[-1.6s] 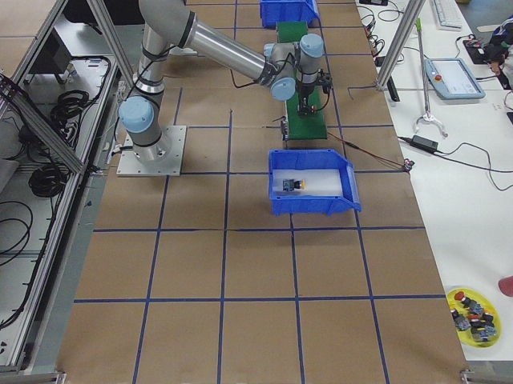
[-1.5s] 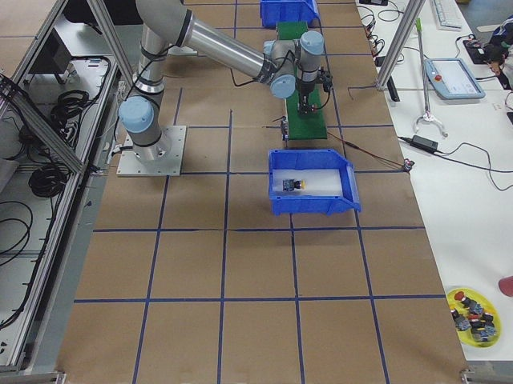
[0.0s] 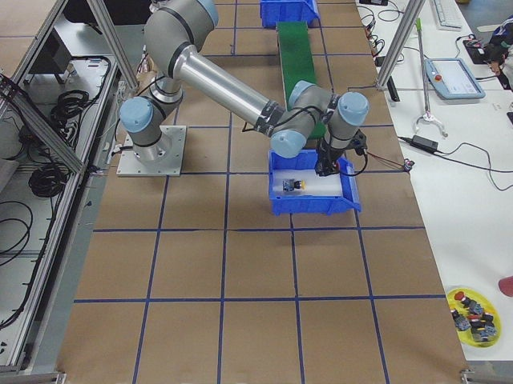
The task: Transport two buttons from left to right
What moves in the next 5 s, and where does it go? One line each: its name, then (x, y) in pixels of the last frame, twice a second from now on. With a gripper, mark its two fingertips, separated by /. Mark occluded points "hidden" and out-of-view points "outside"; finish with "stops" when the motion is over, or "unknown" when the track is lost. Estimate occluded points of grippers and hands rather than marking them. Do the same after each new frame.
red-capped push button: (326, 169) (325, 179) (325, 181) stops
robot's right gripper: (319, 166)/(322, 176) (318, 177)/(321, 186) (317, 181)/(319, 190) (317, 181)/(320, 190) (318, 174)/(323, 192) (322, 169)/(328, 188) (324, 123)/(327, 144) (299, 57)/(297, 75) (280, 42)/(277, 58) (273, 44)/(271, 60) (273, 44)/(271, 60)

